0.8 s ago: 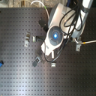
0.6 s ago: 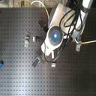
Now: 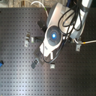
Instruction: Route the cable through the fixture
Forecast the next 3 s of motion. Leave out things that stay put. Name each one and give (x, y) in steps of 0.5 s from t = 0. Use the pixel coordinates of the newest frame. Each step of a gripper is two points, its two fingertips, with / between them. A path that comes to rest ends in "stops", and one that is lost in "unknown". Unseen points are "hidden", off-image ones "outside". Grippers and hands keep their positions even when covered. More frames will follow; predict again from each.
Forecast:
white cable with colored marks: (54, 36) (56, 36) (57, 36) (56, 34) (56, 33) (56, 32) (56, 31)
robot's right gripper: (52, 42)/(53, 41) (54, 43)/(55, 42) (56, 40)/(57, 39) (54, 39)/(54, 38) (54, 39)/(55, 38) (55, 39)/(55, 38) (55, 38)/(55, 38)

